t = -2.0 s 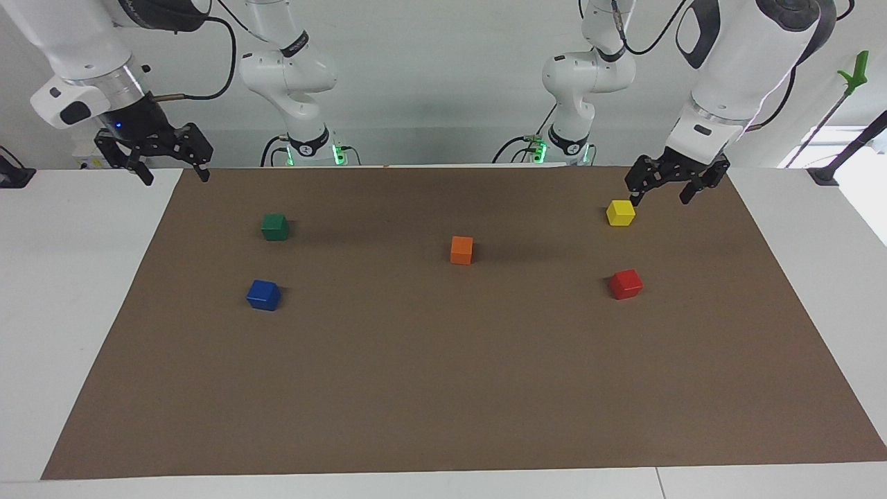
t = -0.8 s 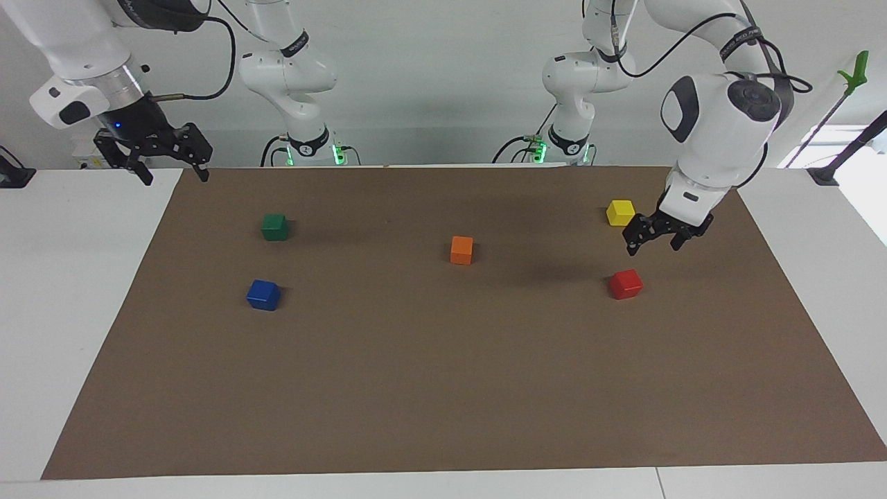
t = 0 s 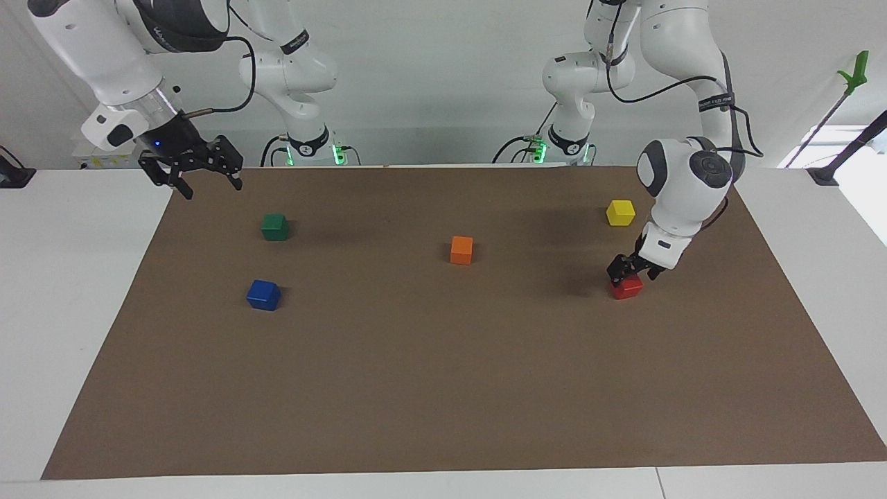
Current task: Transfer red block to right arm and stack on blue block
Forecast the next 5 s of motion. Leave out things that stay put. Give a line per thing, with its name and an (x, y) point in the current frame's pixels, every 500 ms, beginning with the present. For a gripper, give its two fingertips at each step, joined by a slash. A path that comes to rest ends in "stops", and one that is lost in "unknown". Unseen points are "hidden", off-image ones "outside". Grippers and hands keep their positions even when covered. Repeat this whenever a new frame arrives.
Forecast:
red block: (625, 284) (625, 284) (601, 244) (489, 162) (433, 144) (414, 147) stops
robot's left gripper: (613, 289)/(646, 281) (614, 286)/(633, 282) (586, 231)/(602, 220) (485, 171)/(492, 154) (429, 156)/(433, 136) (409, 158)/(413, 141) (408, 154)/(412, 137) (409, 156)/(413, 138) (413, 155)/(416, 138) (413, 153)/(416, 136) (415, 154)/(420, 128)
robot's right gripper: (221, 203)/(260, 188) (265, 204)/(283, 173) (317, 191)/(312, 151) (362, 157)/(342, 117) (391, 153)/(362, 121) (417, 163)/(384, 138) (429, 164)/(395, 141) (433, 156)/(399, 134) (432, 145)/(412, 133) stops

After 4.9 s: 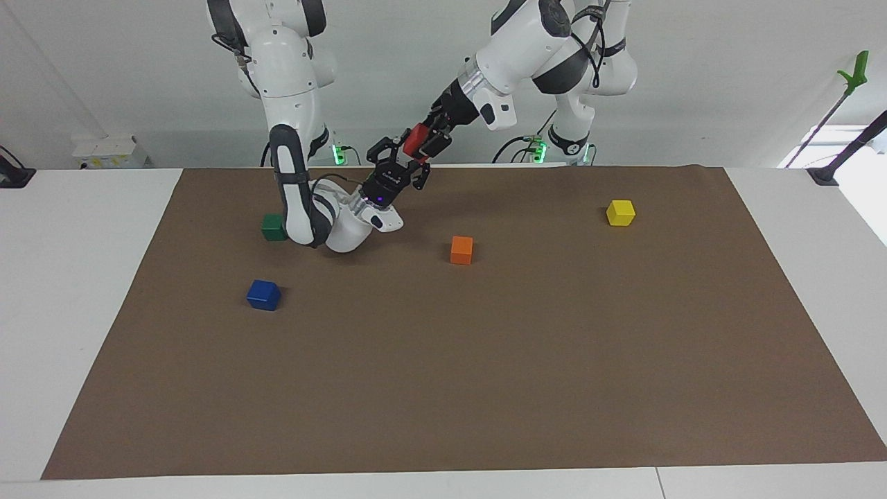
red block: (419, 141) (419, 141) (423, 153) (430, 172) (432, 171) (427, 164) (396, 182) (337, 200) (281, 229) (265, 254) (257, 273)
robot's left gripper: (414, 155)/(419, 132) (449, 155)/(455, 125) (539, 198)/(549, 174) (614, 215)/(632, 201) (629, 221)/(669, 213) (649, 239)/(696, 237) (641, 254)/(687, 251) (639, 244)/(684, 240) (635, 228)/(679, 226) stops
robot's right gripper: (432, 144)/(412, 131) (430, 144)/(410, 131) (434, 157)/(415, 141) (439, 176)/(425, 156) (438, 170)/(431, 147) (423, 167)/(427, 144) (391, 180)/(406, 163) (321, 198)/(344, 189) (268, 222)/(294, 217) (248, 257)/(274, 253) (242, 274)/(266, 273)

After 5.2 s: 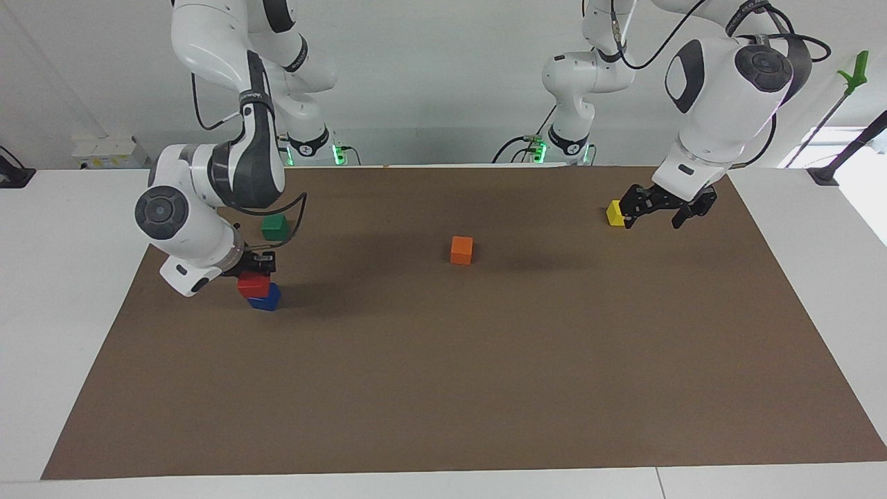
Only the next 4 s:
robot's left gripper: (632, 224)/(677, 223) (633, 222)/(678, 222) (634, 220)/(680, 219) (636, 207)/(683, 206) stops
robot's right gripper: (240, 279)/(264, 278) (248, 283)/(272, 283) (248, 283)/(272, 283) (240, 282)/(272, 283) (228, 280)/(269, 281) (190, 260)/(240, 255) (174, 207)/(226, 202) (159, 181)/(212, 178) (164, 188)/(215, 186)

